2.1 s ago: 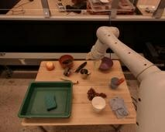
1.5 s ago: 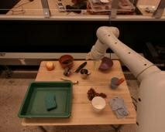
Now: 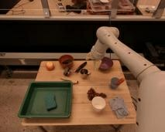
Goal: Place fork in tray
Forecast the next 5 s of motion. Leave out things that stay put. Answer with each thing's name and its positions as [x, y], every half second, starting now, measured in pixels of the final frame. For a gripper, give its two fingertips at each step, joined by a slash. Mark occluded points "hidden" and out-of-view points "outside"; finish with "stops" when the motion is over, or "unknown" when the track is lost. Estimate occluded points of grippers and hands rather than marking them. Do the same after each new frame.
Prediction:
metal fork: [85, 73] [85, 73] [85, 73] [85, 73] [85, 73] [85, 74] [83, 71] [83, 61] [76, 62] [66, 72] [61, 79]
robot's right gripper: [94, 70]/[86, 59] [94, 70]/[86, 59] [93, 73]/[85, 62] [94, 77]/[87, 66] [93, 79]/[88, 72] [89, 76]/[88, 75] [87, 71]/[86, 70] [87, 58]/[86, 57] [83, 56]/[82, 55] [69, 70]/[68, 69] [65, 77]/[64, 77]

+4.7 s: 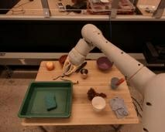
metal fork: [61, 76] [61, 81] [60, 85] [54, 93] [52, 100] [53, 101] [53, 102] [54, 99] [59, 93] [61, 91] [61, 91]
robot's right gripper: [66, 73]/[65, 72] [64, 81]/[63, 80] [64, 82]/[63, 81] [59, 91]/[58, 90] [57, 97]/[56, 97] [60, 99]/[59, 99] [59, 100]/[58, 100] [60, 97]/[59, 97] [62, 91]/[61, 91] [64, 90]/[62, 89] [64, 90]/[62, 89]

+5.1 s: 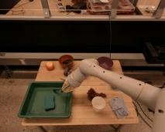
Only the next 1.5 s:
metal fork: [61, 91] [61, 91] [61, 91] [60, 95]
robot's right gripper: [64, 90]/[63, 89] [64, 90]/[62, 89] [69, 93]/[58, 85] [71, 94]/[56, 84]

